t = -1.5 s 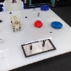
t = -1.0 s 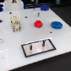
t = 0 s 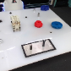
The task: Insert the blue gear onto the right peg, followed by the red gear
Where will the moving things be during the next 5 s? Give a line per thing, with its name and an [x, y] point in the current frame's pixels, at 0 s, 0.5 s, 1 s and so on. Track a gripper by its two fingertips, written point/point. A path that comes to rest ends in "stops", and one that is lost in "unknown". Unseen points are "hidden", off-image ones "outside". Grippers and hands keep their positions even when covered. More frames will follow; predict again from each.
blue gear: [57, 25] [57, 25] [57, 25] [57, 25] [57, 25] [57, 25] [57, 25] [57, 25] [57, 25] [58, 25] [59, 25]
gripper: [51, 5]/[69, 4] [56, 14]/outside [57, 23]/outside [52, 30]/[68, 29] [51, 31]/[66, 30] [51, 30]/[65, 29] [50, 30]/[65, 29] [49, 30]/[64, 29] [50, 30]/[64, 29] [50, 30]/[65, 29] [53, 30]/[63, 29]

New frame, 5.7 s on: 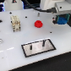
blue gear: [62, 21] [59, 21] [56, 23] [51, 30] [48, 36] [46, 40] [45, 41] [45, 42] [44, 45] stops
gripper: [55, 24]/[66, 23] [51, 23]/[64, 22] [47, 24]/[62, 22] [40, 32]/[57, 30] [36, 41]/[53, 39] [33, 46]/[49, 44] [32, 47]/[48, 45] [32, 48]/[48, 46] [31, 53]/[47, 51] [33, 49]/[51, 47] [31, 36]/[54, 33]

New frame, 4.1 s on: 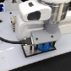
red gear: hidden hidden hidden [38, 24] [38, 24] [38, 24] [38, 24] [38, 24] [39, 24] [39, 24] [42, 23]
gripper: [31, 53]/[47, 51] [31, 46]/[54, 43] [31, 34]/[54, 31] [29, 25]/[48, 24] [27, 22]/[45, 20] [26, 25]/[43, 23] [25, 28]/[42, 27] [26, 29]/[42, 27] [27, 29]/[41, 28] [31, 28]/[39, 27] [33, 23]/[42, 22]

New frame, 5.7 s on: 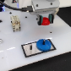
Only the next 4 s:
red gear: [45, 21] [47, 27] [48, 34] [48, 39] [47, 39] [47, 38] [47, 37] [45, 38] [45, 40]
gripper: [37, 24]/[46, 23] [38, 30]/[49, 29] [39, 38]/[51, 36] [38, 44]/[49, 43] [38, 44]/[49, 43] [37, 44]/[48, 43] [37, 42]/[48, 41] [34, 44]/[45, 42] [35, 44]/[46, 42]

